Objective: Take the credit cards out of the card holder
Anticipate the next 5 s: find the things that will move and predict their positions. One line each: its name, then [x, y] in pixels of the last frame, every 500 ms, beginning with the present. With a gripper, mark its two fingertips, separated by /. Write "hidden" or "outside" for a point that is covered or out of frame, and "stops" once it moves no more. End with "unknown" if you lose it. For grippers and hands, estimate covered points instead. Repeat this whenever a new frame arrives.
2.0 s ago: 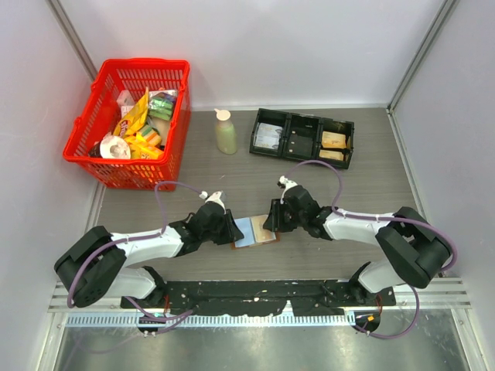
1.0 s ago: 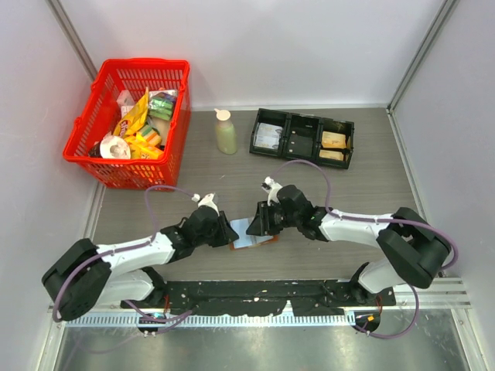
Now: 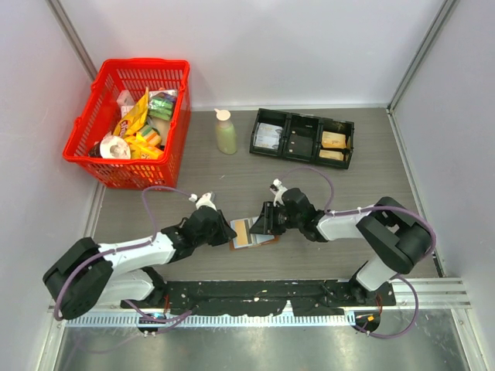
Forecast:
gold credit card: [244, 232] [243, 231] [242, 232] [242, 231] [242, 230] [243, 230] [246, 231] [248, 233] [247, 231] [247, 230] [254, 224]
robot's right gripper: [250, 231]/[256, 231] [246, 231]/[251, 232] [245, 231]/[250, 232] [241, 228]/[246, 229] [239, 230]/[240, 230] [244, 233]/[245, 234] [247, 232]/[248, 233] [249, 235]/[250, 235] [247, 233]/[249, 234] [244, 230]/[247, 231] [253, 226]/[254, 226]

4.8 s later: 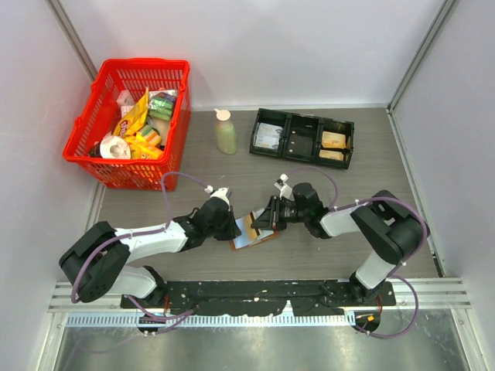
gold credit card: [251, 226] [259, 218] [266, 210] [270, 203] [268, 200] [268, 198] [269, 197] [269, 195] [260, 188] [250, 179] [254, 179]
robot's left gripper: [240, 232]/[240, 232] [239, 233]/[239, 233] [232, 217]/[249, 217] [240, 200]/[261, 220] [253, 196]/[271, 223] [258, 199]/[271, 219] [265, 208]/[266, 209] [263, 206]/[263, 206] [242, 193]/[242, 193] [245, 190]/[245, 190] [249, 190]/[249, 190]
robot's right gripper: [252, 226]/[253, 227] [263, 226]/[263, 226] [272, 209]/[273, 209] [272, 201]/[272, 201] [270, 203]/[270, 203] [270, 200]/[270, 200] [270, 199]/[270, 199] [264, 185]/[275, 190] [266, 175]/[282, 171] [264, 192]/[269, 185] [264, 185]/[264, 185]

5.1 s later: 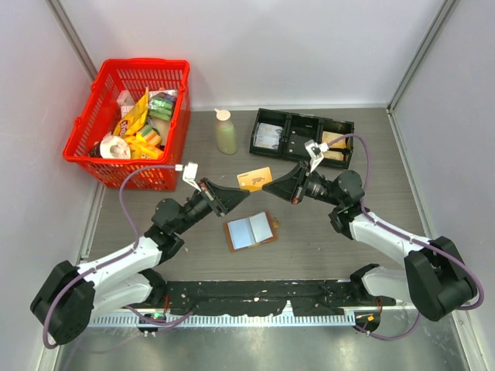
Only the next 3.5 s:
gold credit card: [254, 179] [287, 147] [345, 133] [332, 137] stops
robot's left gripper: [247, 189]/[248, 190] [179, 158]/[206, 156] [156, 177]/[184, 174] [153, 178]/[182, 175] [145, 178]/[175, 174] [127, 180]/[158, 171] [117, 186]/[147, 177] [116, 185]/[145, 176]
robot's right gripper: [264, 185]/[264, 185] [291, 155]/[291, 155] [343, 140]/[344, 140] [329, 142]/[329, 142] [346, 134]/[365, 143] [399, 127]/[425, 143] [398, 174]/[424, 188] [400, 179]/[425, 193]

